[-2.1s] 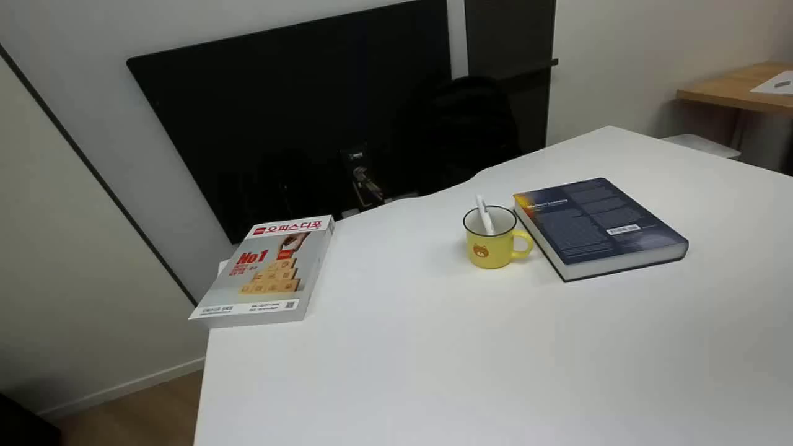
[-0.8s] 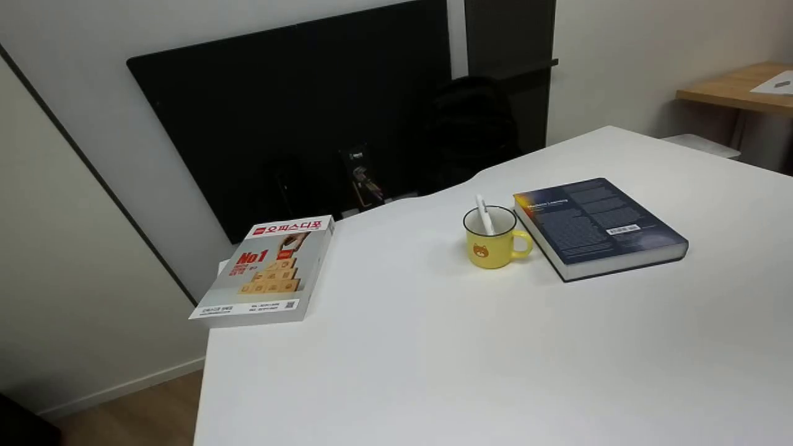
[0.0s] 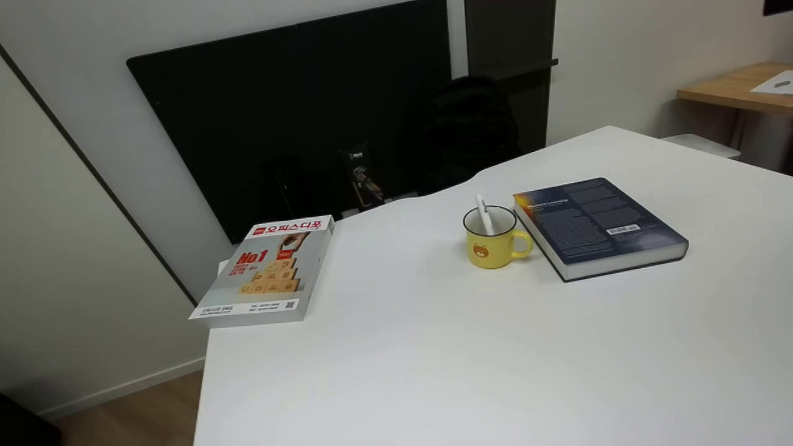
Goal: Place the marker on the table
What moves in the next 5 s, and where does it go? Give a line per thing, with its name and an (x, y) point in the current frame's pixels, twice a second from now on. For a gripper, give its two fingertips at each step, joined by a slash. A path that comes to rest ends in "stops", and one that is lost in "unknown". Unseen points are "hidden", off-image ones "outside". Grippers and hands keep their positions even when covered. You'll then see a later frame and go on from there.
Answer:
gripper: outside/(778, 9) (694, 16)/(675, 23) (650, 36)/(630, 38) (648, 35)/(628, 37) (652, 66)/(630, 69) (626, 102)/(605, 107) (586, 130)/(566, 137) (540, 155)/(520, 168) (529, 163)/(508, 176) (535, 169)/(514, 182) (532, 204)/(512, 219)

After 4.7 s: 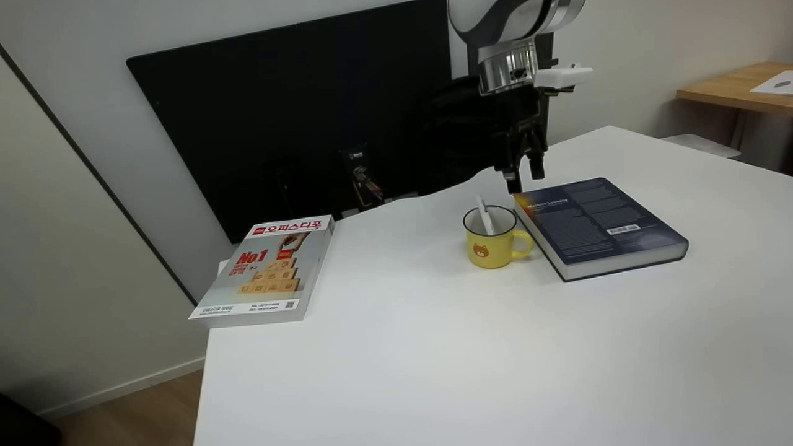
white marker with blue cap: (489, 227) (489, 227) (489, 227) (489, 227) (489, 227) (490, 227) (497, 224) (504, 222) (510, 216) (514, 191) (516, 177)
yellow mug: (494, 237) (494, 237) (494, 237) (494, 237) (494, 237) (495, 236) (501, 234) (508, 231) stops
gripper: (538, 180)/(517, 194) (522, 208)/(502, 224) (495, 194)/(477, 214) (496, 193)/(479, 213) (498, 191)/(481, 213) (496, 188)/(480, 212) (492, 198)/(484, 211) (490, 200)/(486, 206) (497, 198)/(493, 204) (501, 173)/(498, 179) (508, 153)/(505, 158)

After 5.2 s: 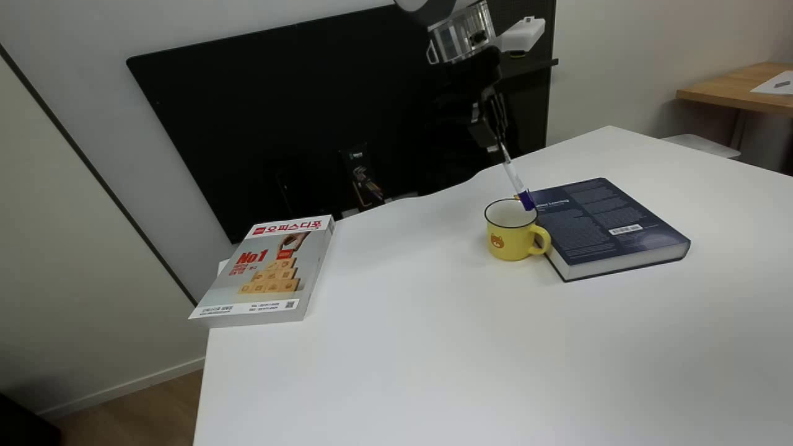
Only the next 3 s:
white marker with blue cap: (515, 177) (497, 222) (508, 261) (527, 300) (546, 338) (546, 335) (545, 331)
gripper: (502, 158)/(499, 163) (470, 193)/(470, 198) (478, 266)/(482, 270) (505, 318)/(510, 323) (506, 320)/(521, 334) (454, 259)/(468, 282) (434, 233)/(428, 258)

